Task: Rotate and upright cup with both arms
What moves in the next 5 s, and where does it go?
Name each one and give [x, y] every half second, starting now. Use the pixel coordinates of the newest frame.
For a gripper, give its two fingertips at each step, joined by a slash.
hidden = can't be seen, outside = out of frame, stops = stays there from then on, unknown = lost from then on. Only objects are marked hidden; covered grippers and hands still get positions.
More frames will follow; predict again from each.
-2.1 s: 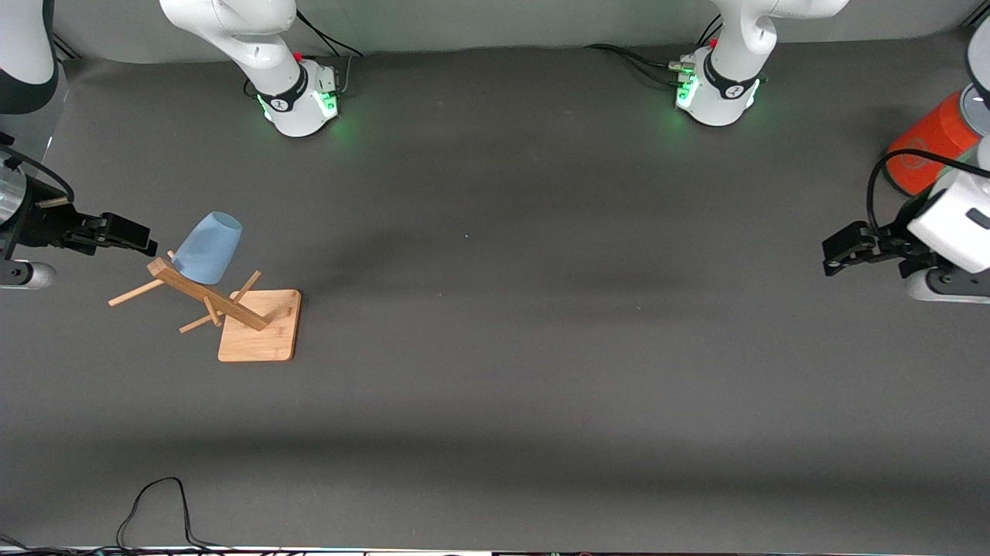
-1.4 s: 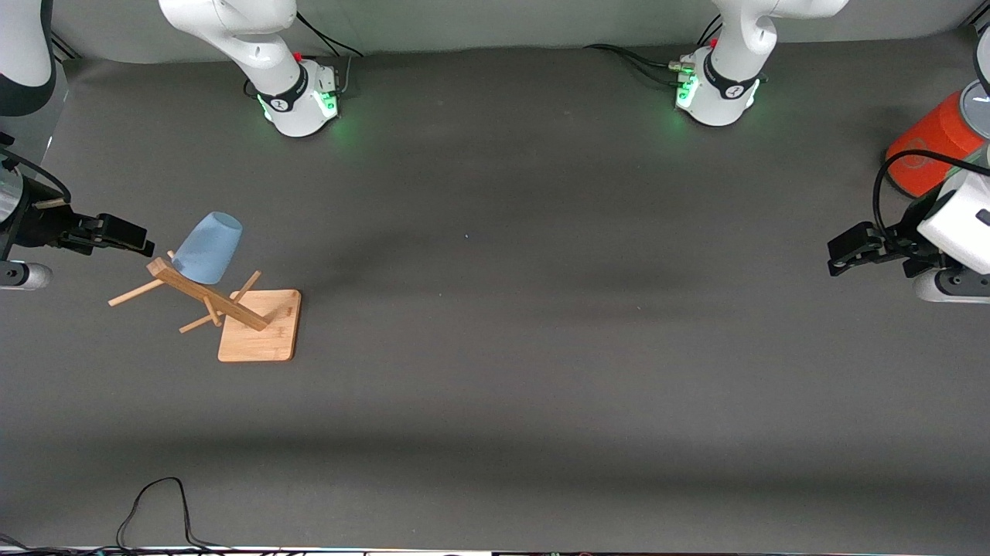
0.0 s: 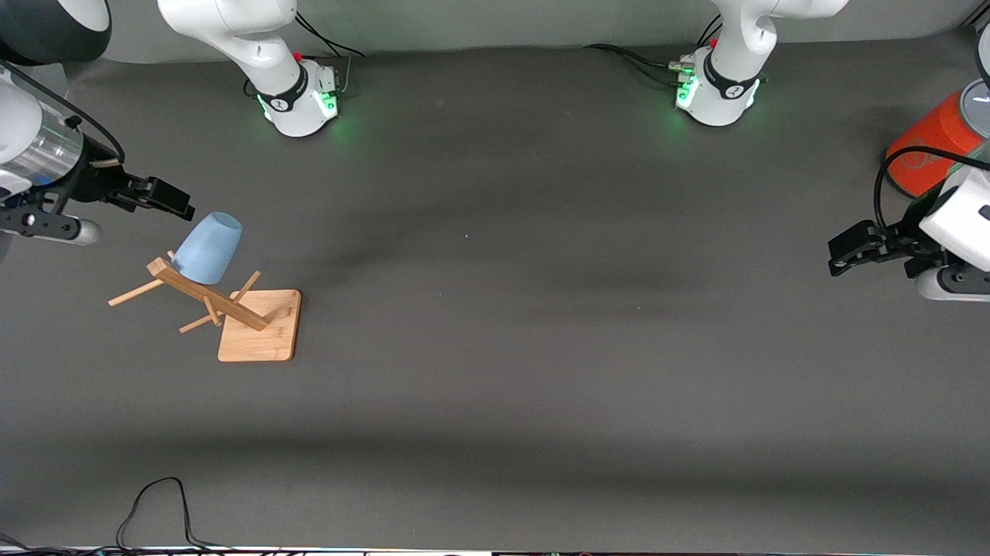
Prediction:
light blue cup: [207, 247] [207, 247] [207, 247] [207, 247] [207, 247] [207, 240] [242, 225] [325, 210] [408, 195] [487, 224] [523, 243]
robot's right gripper: [137, 206]/[189, 216] [149, 205]/[187, 233] [170, 231]/[204, 259] [188, 241]/[221, 269] [190, 241]/[220, 267] [193, 238]/[220, 261] [196, 214]/[226, 236] [263, 177]/[293, 203] [388, 178]/[409, 210] [483, 214]/[493, 248] [515, 230]/[520, 262]

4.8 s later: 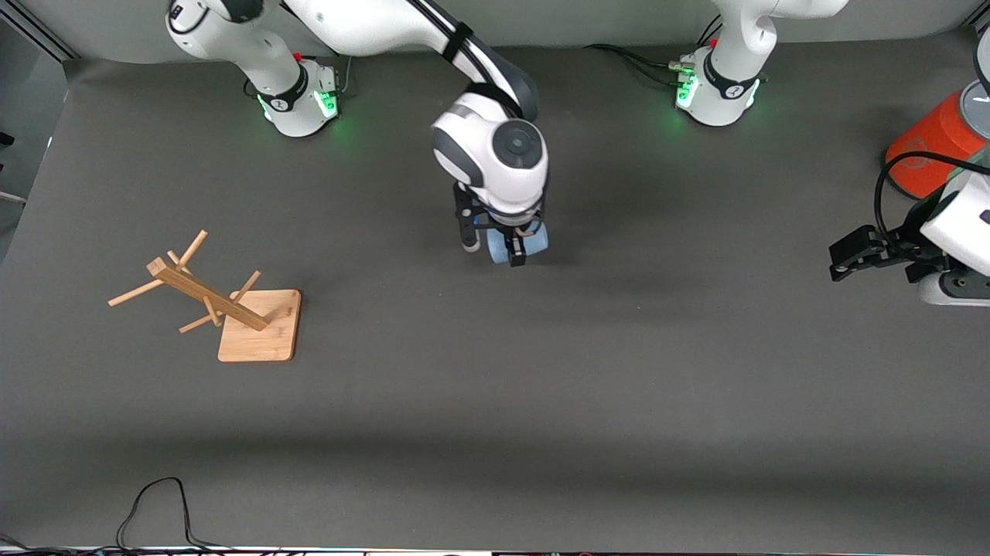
light blue cup: [517, 239] [530, 248] [535, 253] [536, 260] [537, 265] [536, 264] [535, 260] [534, 255] stops
robot's left gripper: [835, 275]/[906, 276] [834, 273]/[904, 275] [830, 264]/[899, 265] [829, 253]/[898, 255] [826, 253]/[894, 255] [845, 255]/[912, 254] [853, 257]/[913, 247] [795, 259]/[853, 247] [590, 270]/[638, 250] [508, 252]/[545, 232] [502, 239]/[531, 223]
robot's right gripper: [505, 225]/[512, 258] [522, 234]/[525, 265] [524, 237]/[527, 269] [526, 240]/[530, 277] [523, 234]/[528, 272] [486, 222]/[496, 265] [327, 204]/[358, 249] [159, 202]/[208, 225] [89, 225]/[144, 229] [91, 236]/[146, 237] [96, 232]/[151, 231]

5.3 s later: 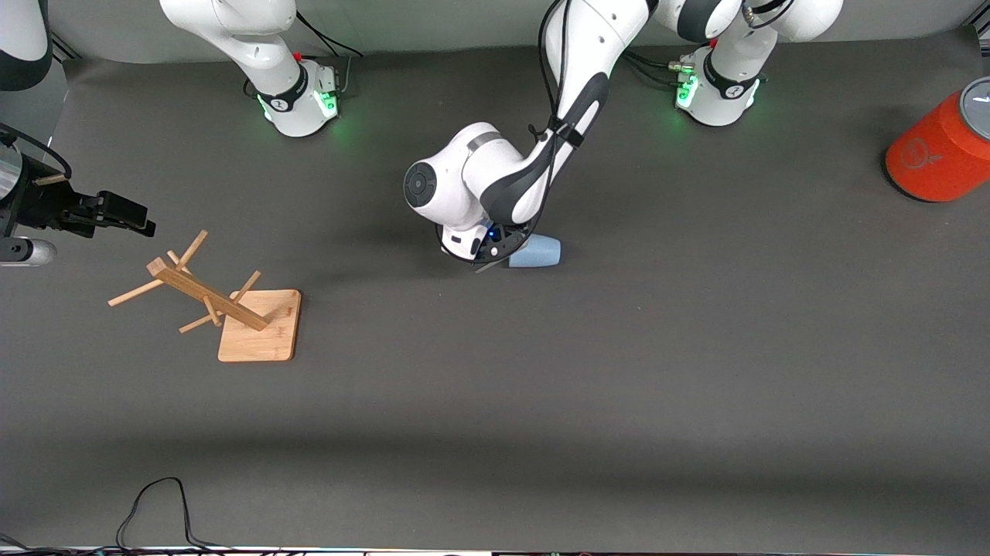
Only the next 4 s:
light blue cup: [532, 250] [524, 261] [527, 256] hidden hidden [526, 212] hidden [529, 215] [529, 215]
robot's left gripper: [511, 237]/[526, 229] [520, 230]/[522, 229] [531, 221]/[533, 220] [541, 214]/[543, 214] [535, 192]/[536, 192] [535, 193]/[550, 196] [522, 194]/[564, 202] [617, 251]/[672, 250] [782, 286]/[845, 284]

